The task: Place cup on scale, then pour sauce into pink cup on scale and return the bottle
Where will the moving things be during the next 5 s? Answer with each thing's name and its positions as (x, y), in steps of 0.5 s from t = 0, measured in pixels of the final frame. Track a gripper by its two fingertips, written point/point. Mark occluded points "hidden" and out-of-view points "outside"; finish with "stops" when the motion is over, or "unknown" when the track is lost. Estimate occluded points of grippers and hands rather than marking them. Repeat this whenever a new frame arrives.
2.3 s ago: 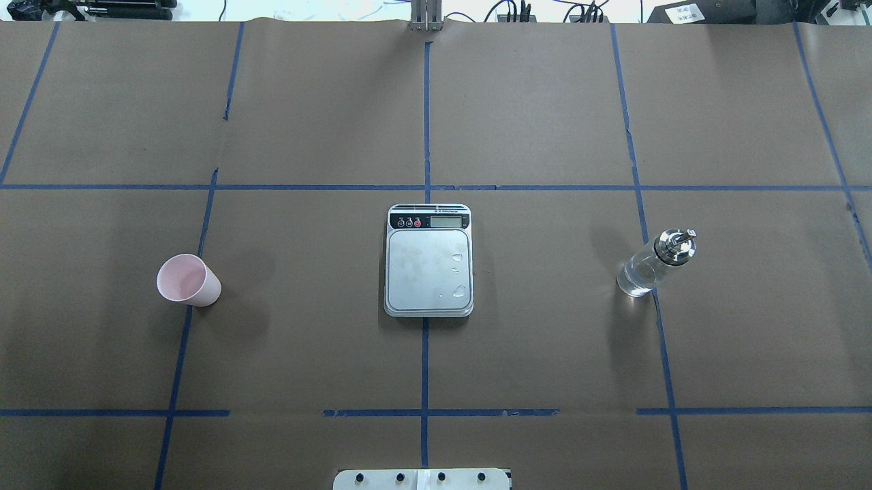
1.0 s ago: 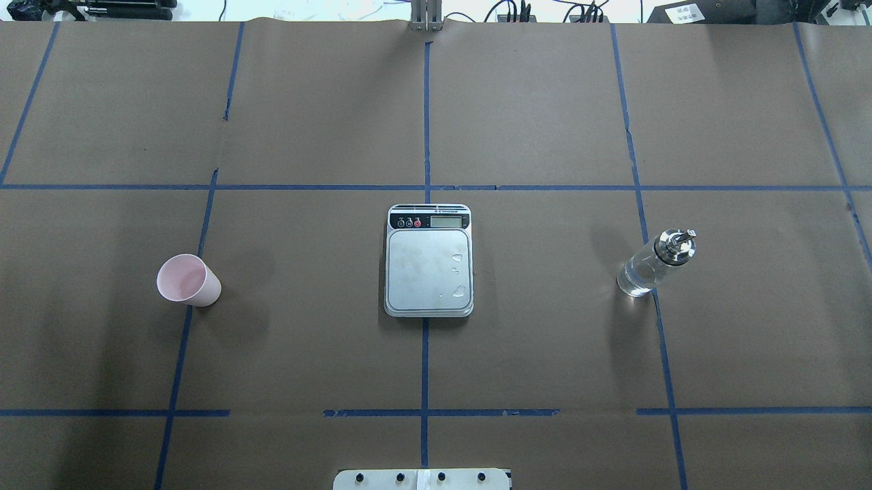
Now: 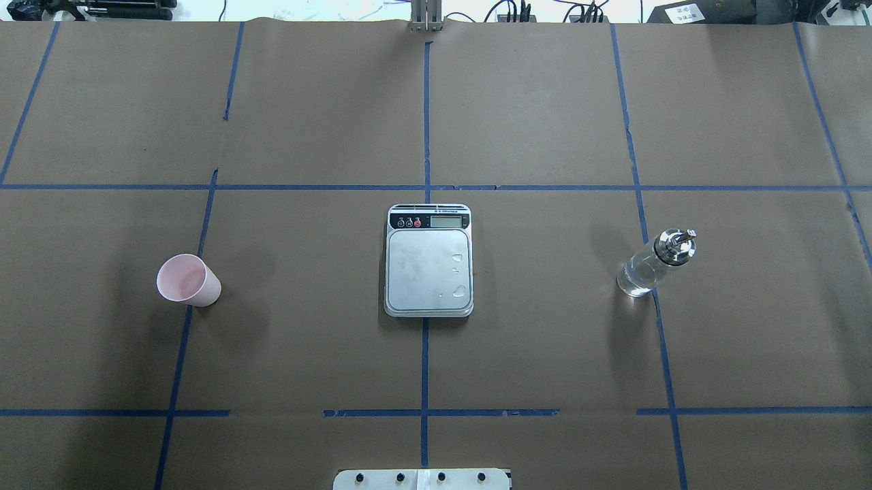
pink cup: (188, 280) (188, 280) (188, 280) (188, 280) (188, 280) (190, 285) (218, 276) (322, 265) (398, 260) (421, 256) (426, 254)
robot's left gripper: outside (23, 172)/(55, 193) (101, 230)/(149, 237) (128, 260)/(166, 264) (142, 277)/(178, 281) (162, 287)/(170, 288) (181, 281)/(183, 281) (298, 263)/(299, 263) (389, 255)/(391, 255) (403, 251)/(405, 251) (400, 251)/(409, 251)

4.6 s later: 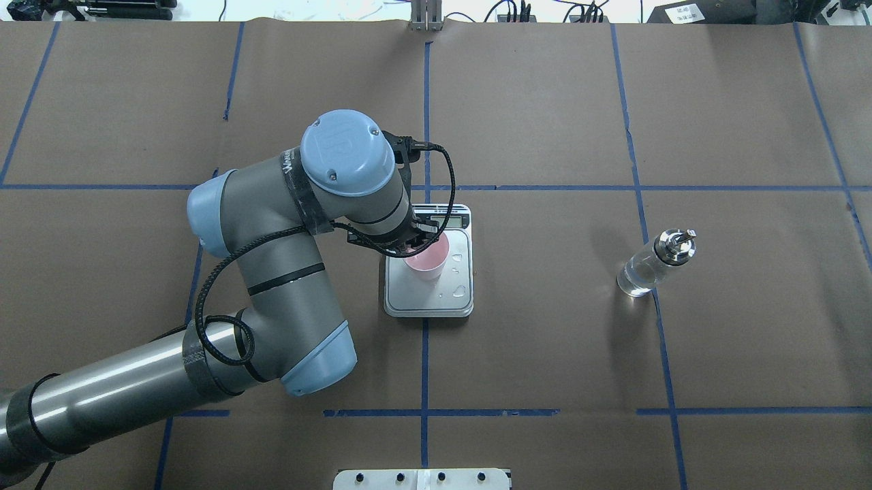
robot's left gripper: (404, 251)/(405, 251) (396, 251)/(412, 251) (352, 229)/(404, 234) (200, 167)/(257, 187) outside/(13, 169) outside outside outside outside outside outside
robot's right gripper: outside outside outside outside (822, 138)/(864, 130) (746, 170)/(792, 166) (668, 223)/(727, 221) (638, 267)/(699, 264) (625, 298)/(681, 294) (622, 301)/(673, 296) (629, 291)/(681, 285)

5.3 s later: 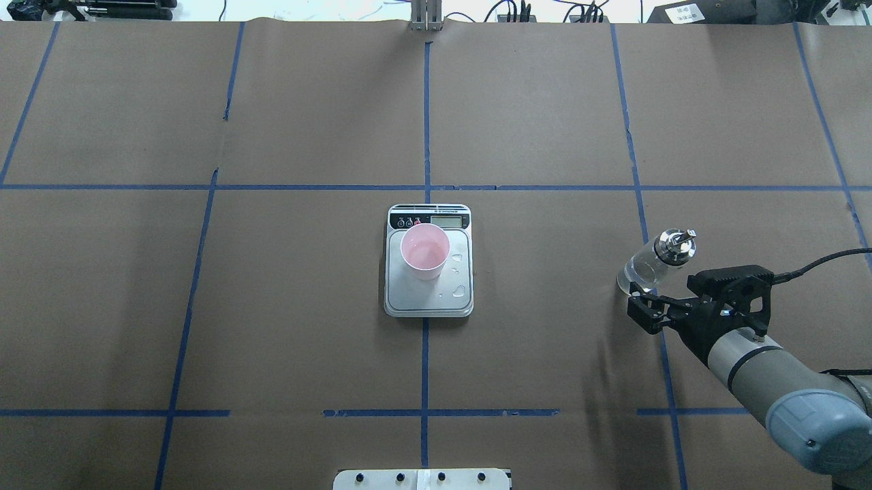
clear glass bottle with metal spout: (653, 264) (653, 264) (653, 264) (656, 264) (650, 263) (644, 256) (648, 238) (637, 218) (626, 207) (597, 198) (552, 198)
robot's right gripper: (633, 278)/(685, 272) (639, 265)/(692, 259) (641, 262)/(695, 256) (630, 260)/(682, 254) (609, 256)/(660, 250) (617, 249)/(655, 245) (622, 229)/(659, 225) (612, 210)/(651, 200) (603, 200)/(642, 186) (570, 187)/(608, 168) (526, 194)/(556, 172)

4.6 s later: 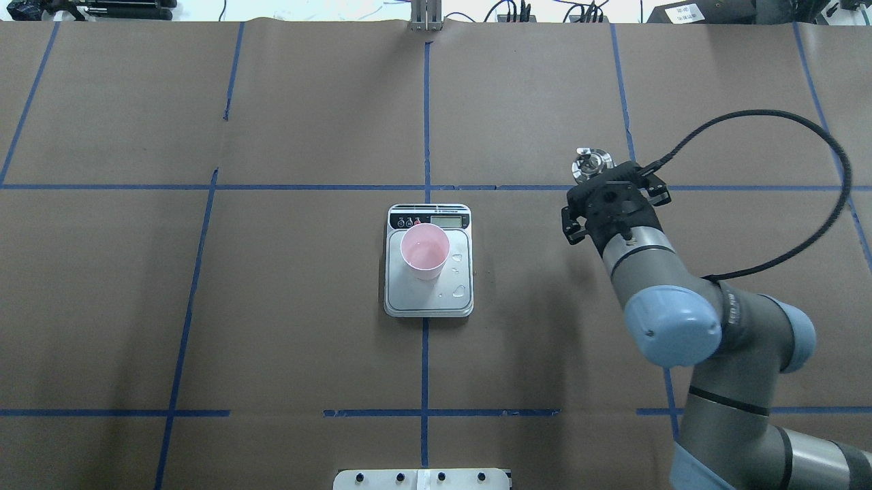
clear glass bottle with metal spout: (590, 196) (541, 198) (540, 193) (543, 188) (538, 188) stops
robot's right gripper: (559, 186)/(596, 166) (522, 197)/(550, 174) (532, 192)/(549, 167) (540, 185)/(550, 161) (535, 186)/(541, 163) (532, 184)/(535, 162) stops

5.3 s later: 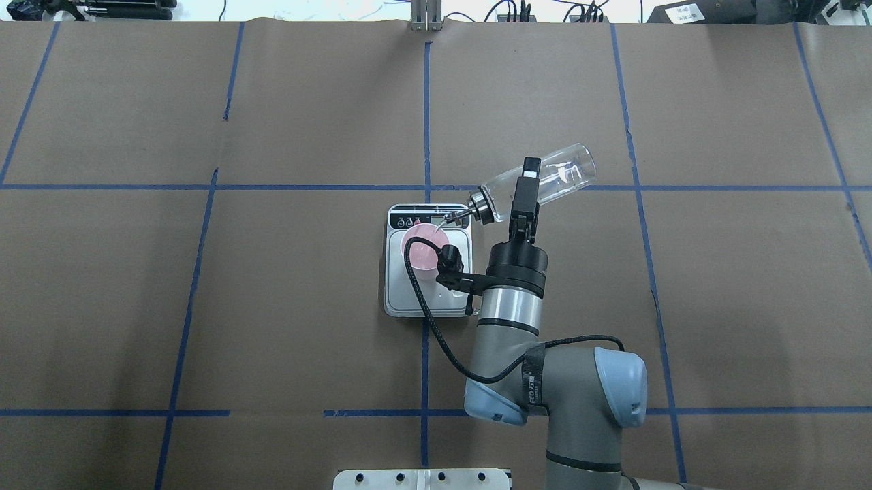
clear glass bottle with metal spout: (533, 184) (513, 192) (502, 201) (515, 205) (541, 211) (601, 222) (647, 232) stops
robot's right gripper: (529, 181)/(532, 159) (505, 192)/(524, 168) (485, 200)/(518, 179) (489, 197)/(530, 182) (516, 199)/(558, 195) (578, 215)/(617, 218) (623, 225)/(661, 226) (620, 223)/(657, 224) (617, 225)/(654, 226) (621, 225)/(657, 225) (621, 223)/(661, 224)

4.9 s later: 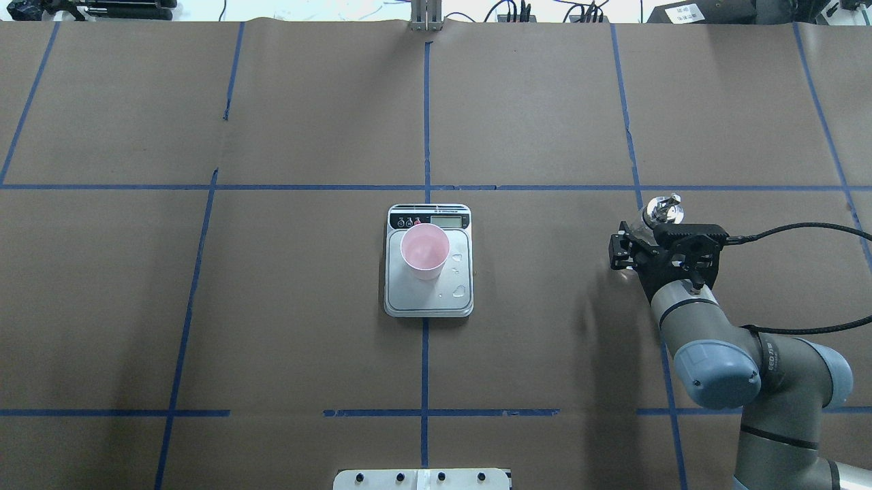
robot's right gripper: (622, 224)/(660, 224) (615, 225)/(667, 226) (613, 227)/(666, 228) (603, 254)/(656, 253) (629, 275)/(683, 270) (677, 270)/(733, 258) (737, 241)/(791, 223) (798, 221)/(851, 201) (859, 197)/outside outside outside

